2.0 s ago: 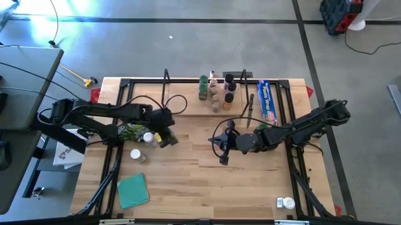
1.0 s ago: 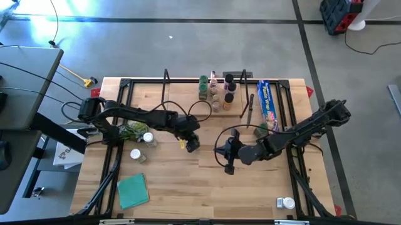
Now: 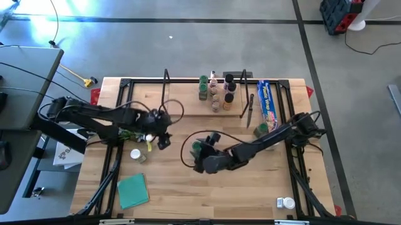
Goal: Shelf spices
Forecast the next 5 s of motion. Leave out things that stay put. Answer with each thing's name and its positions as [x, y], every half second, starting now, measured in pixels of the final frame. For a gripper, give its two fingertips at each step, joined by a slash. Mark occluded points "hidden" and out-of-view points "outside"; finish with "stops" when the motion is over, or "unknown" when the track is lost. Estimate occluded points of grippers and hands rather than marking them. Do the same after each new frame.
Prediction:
robot's left gripper: [168, 126]/[172, 135] [185, 140]/[185, 149] [193, 144]/[191, 153] [191, 157]/[188, 166] [192, 142]/[191, 151] [196, 147]/[193, 156] [195, 151]/[192, 160] [198, 142]/[197, 152] [193, 144]/[192, 153] [195, 143]/[193, 152] [196, 142]/[194, 151]
robot's right gripper: [190, 151]/[196, 140] [201, 160]/[208, 150] [198, 160]/[203, 150] [202, 151]/[206, 140] [207, 169]/[209, 158] [202, 157]/[204, 148] [209, 153]/[210, 144] [199, 161]/[200, 151] [205, 155]/[207, 145] [199, 150]/[199, 138] [196, 149]/[196, 139]

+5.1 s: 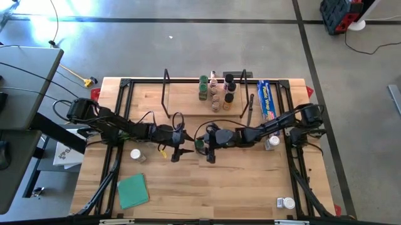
green-lidded spice jar: [199, 146] [198, 116] [202, 102] [204, 100] [206, 100] [207, 101] [207, 102] [206, 103] stops
robot's left gripper: [195, 142]/[194, 152] [186, 138]/[187, 148] [186, 140]/[186, 150] [186, 140]/[187, 150] [186, 140]/[187, 150] [186, 140]/[187, 150] [187, 140]/[187, 150] [189, 126]/[192, 135] [192, 122]/[194, 131] [195, 113]/[198, 122] [197, 108]/[199, 116]
robot's right gripper: [195, 147]/[196, 139] [192, 119]/[193, 111] [197, 103]/[199, 96] [199, 102]/[202, 94] [202, 97]/[206, 89] [211, 93]/[211, 93] [211, 94]/[211, 94] [206, 96]/[207, 95] [211, 101]/[211, 100] [207, 103]/[207, 103] [207, 104]/[207, 104]

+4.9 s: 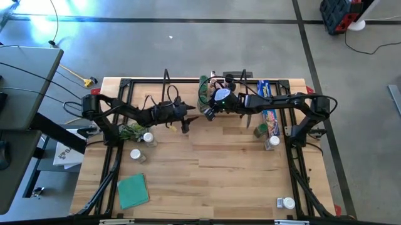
robot's left gripper: [196, 108]/[199, 117] [199, 105]/[201, 113] [198, 105]/[200, 114] [197, 105]/[199, 113] [197, 105]/[199, 113] [197, 105]/[199, 113] [197, 105]/[199, 113] [196, 107]/[198, 115] [197, 113]/[199, 122] [199, 125]/[200, 134] [198, 127]/[200, 136]
robot's right gripper: [207, 104]/[207, 104] [207, 104]/[207, 104] [206, 105]/[206, 104] [202, 112]/[202, 112] [201, 107]/[201, 106] [198, 104]/[199, 104] [199, 101]/[199, 101] [204, 96]/[205, 96] [231, 117]/[232, 116] [264, 130]/[267, 127] [260, 129]/[270, 120]

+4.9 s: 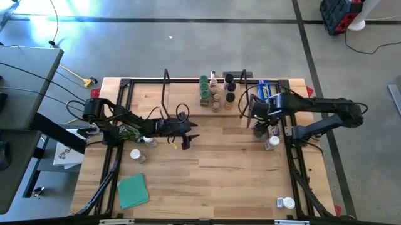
green-lidded spice jar: [261, 130] [261, 130] hidden [219, 154] hidden hidden [197, 162] [197, 156] stops
robot's left gripper: [198, 126]/[200, 135] [199, 129]/[200, 138] [199, 129]/[200, 138] [199, 146]/[197, 155] [197, 153]/[194, 162] [196, 155]/[193, 164] [192, 164]/[188, 173] [192, 161]/[189, 171] [192, 155]/[190, 164] [186, 159]/[184, 168] [186, 158]/[184, 167]
robot's right gripper: [261, 129]/[271, 120] [261, 134]/[270, 125] [253, 137]/[257, 132] [223, 156]/[222, 148] [206, 162]/[200, 154] [207, 161]/[202, 151] [201, 177]/[201, 169] [205, 167]/[205, 160] [212, 160]/[213, 153] [207, 152]/[208, 144] [195, 162]/[195, 148]

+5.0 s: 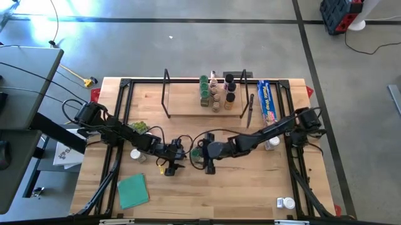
green-lidded spice jar: [195, 155] [195, 154] [202, 126] [203, 109] [205, 105] stops
robot's left gripper: [186, 158]/[184, 167] [187, 159]/[186, 168] [185, 155]/[185, 164] [186, 154]/[185, 164] [186, 154]/[186, 164] [186, 154]/[186, 164] [186, 154]/[186, 164] [187, 155]/[186, 165] [187, 155]/[186, 165] [190, 145]/[191, 155] [197, 84]/[199, 89]
robot's right gripper: [195, 162]/[195, 148] [193, 157]/[195, 147] [198, 129]/[200, 121] [200, 112]/[201, 105] [201, 111]/[202, 102] [202, 108]/[203, 99] [202, 110]/[202, 101] [202, 110]/[203, 102] [203, 108]/[204, 97] [207, 105]/[209, 93] [218, 120]/[221, 108]

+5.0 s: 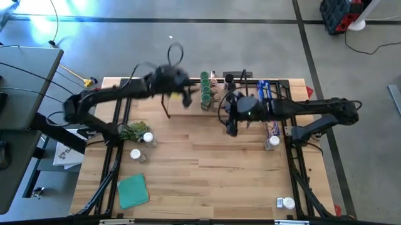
robot's left gripper: [197, 84]/[199, 89] [203, 62]/[203, 62] [205, 68]/[205, 68] [205, 71]/[205, 71] [206, 72]/[206, 72] [207, 73]/[207, 73] [203, 71]/[203, 71] [194, 69]/[194, 69] [186, 90]/[186, 90] [182, 108]/[182, 108] [179, 114]/[179, 114]
robot's right gripper: [218, 120]/[221, 108] [224, 135]/[229, 123] [225, 138]/[231, 126] [225, 138]/[231, 126] [225, 138]/[231, 126] [225, 139]/[231, 127] [217, 144]/[220, 132] [235, 145]/[240, 133] [238, 146]/[241, 134] [266, 146]/[273, 136] [274, 142]/[285, 138]

